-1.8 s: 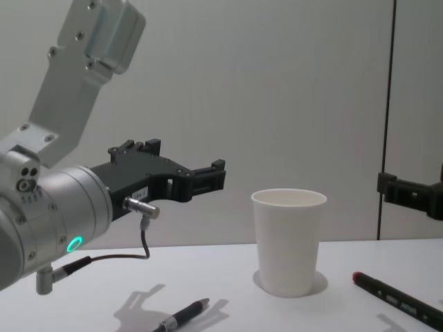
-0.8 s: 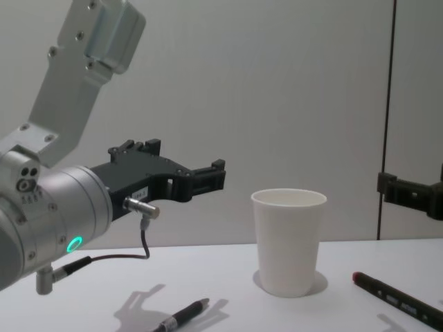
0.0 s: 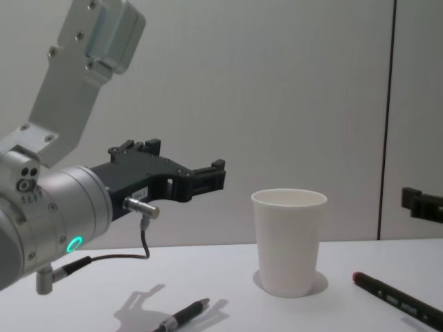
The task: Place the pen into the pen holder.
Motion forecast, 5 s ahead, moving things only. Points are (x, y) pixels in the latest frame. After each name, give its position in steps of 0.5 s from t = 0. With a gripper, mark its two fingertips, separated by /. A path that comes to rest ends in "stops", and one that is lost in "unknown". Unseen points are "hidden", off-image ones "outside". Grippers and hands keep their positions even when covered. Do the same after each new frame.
right gripper: (406, 197)/(442, 187) (417, 217)/(442, 204) (400, 242)/(442, 225) (386, 266)/(441, 246) (378, 288)/(437, 267) (373, 303)/(431, 282) (370, 305)/(428, 285) (369, 305)/(427, 288) (368, 304)/(425, 291) (372, 302)/(420, 292) (376, 302)/(413, 293)

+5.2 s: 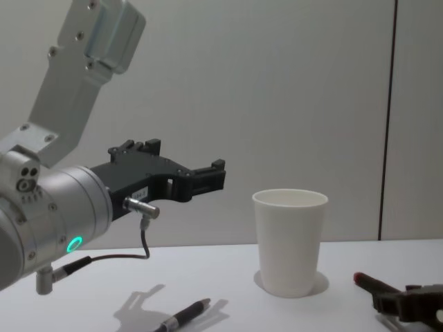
black marker with red ends: (404, 302) (404, 304) (402, 292) (397, 245) (389, 186) (368, 115) (334, 93) (308, 104) (284, 119) (273, 131) (265, 142)
right gripper: (377, 302)/(410, 293) (387, 301)/(401, 293) (385, 287)/(399, 279) (380, 237)/(394, 230) (372, 175)/(386, 169) (352, 104)/(368, 97) (320, 83)/(335, 76) (294, 93)/(309, 86) (271, 108)/(285, 102) (259, 121)/(273, 115) (252, 133)/(266, 125)

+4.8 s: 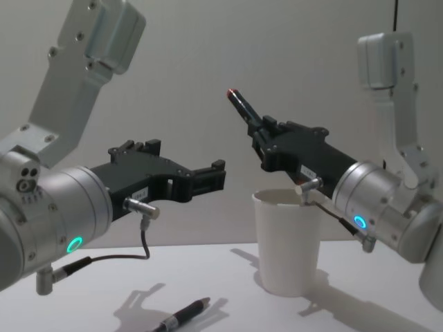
black marker with red ends: (266, 139) (264, 147) (280, 207) (280, 222) (279, 230) stops
left gripper: (155, 145)/(220, 166) (155, 145)/(220, 166) (155, 145)/(220, 166) (155, 145)/(220, 166) (155, 145)/(220, 166) (155, 145)/(220, 166) (155, 145)/(220, 166) (155, 145)/(220, 166) (155, 145)/(220, 166) (156, 146)/(220, 167) (150, 159)/(214, 179)
right gripper: (253, 129)/(266, 122) (252, 138)/(265, 131) (244, 143)/(272, 134) (250, 140)/(292, 128) (275, 133)/(327, 121) (315, 131)/(370, 122) (339, 145)/(396, 136) (362, 158)/(422, 150) (375, 173)/(435, 164) (382, 182)/(442, 172) (382, 182)/(442, 172)

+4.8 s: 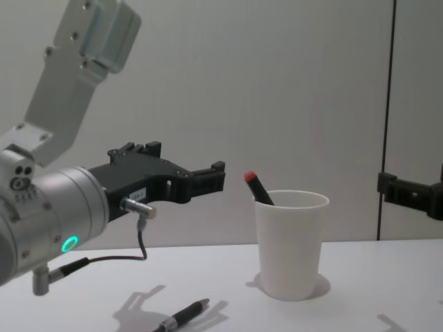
left gripper: (156, 148)/(220, 168) (140, 175)/(204, 196) (123, 201)/(188, 224) (108, 232)/(175, 257) (107, 272)/(173, 302) (116, 290)/(180, 323) (121, 300)/(185, 330) (116, 308)/(181, 331) (112, 313)/(177, 331) (109, 319)/(173, 331) (114, 320)/(168, 331)

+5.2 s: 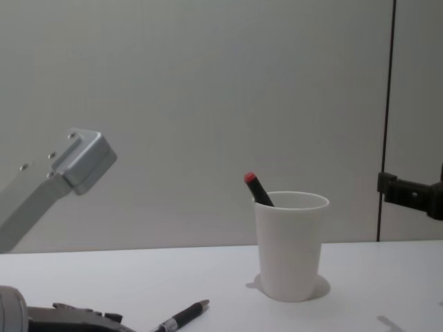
black ballpoint pen with silver tip: (166, 326) (159, 327) (152, 327) (141, 299) (124, 239) (141, 190) (193, 155) (248, 135) (268, 130) (280, 127) (292, 124)
left gripper: (117, 321)/(165, 331) (125, 324)/(155, 331) (132, 327)/(146, 331) (125, 299)/(139, 305) (114, 237)/(127, 241) (132, 189)/(144, 193) (181, 155)/(194, 159) (234, 138)/(248, 141) (253, 132)/(269, 136) (265, 130)/(280, 133) (276, 127)/(292, 131)

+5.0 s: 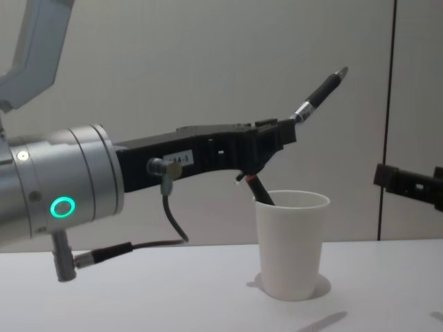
left gripper: (276, 127)/(292, 131) (277, 127)/(293, 131) (277, 127)/(293, 131) (277, 127)/(293, 131) (277, 127)/(293, 131) (277, 127)/(293, 131) (277, 127)/(293, 131) (277, 127)/(293, 131) (277, 127)/(293, 132) (270, 127)/(303, 132) (258, 127)/(319, 132)
right gripper: (379, 174)/(437, 176) (377, 141)/(423, 165) (368, 87)/(398, 135) (350, 62)/(372, 124) (318, 63)/(340, 127) (299, 64)/(321, 128) (289, 70)/(308, 125) (292, 83)/(305, 118) (295, 91)/(305, 111) stops

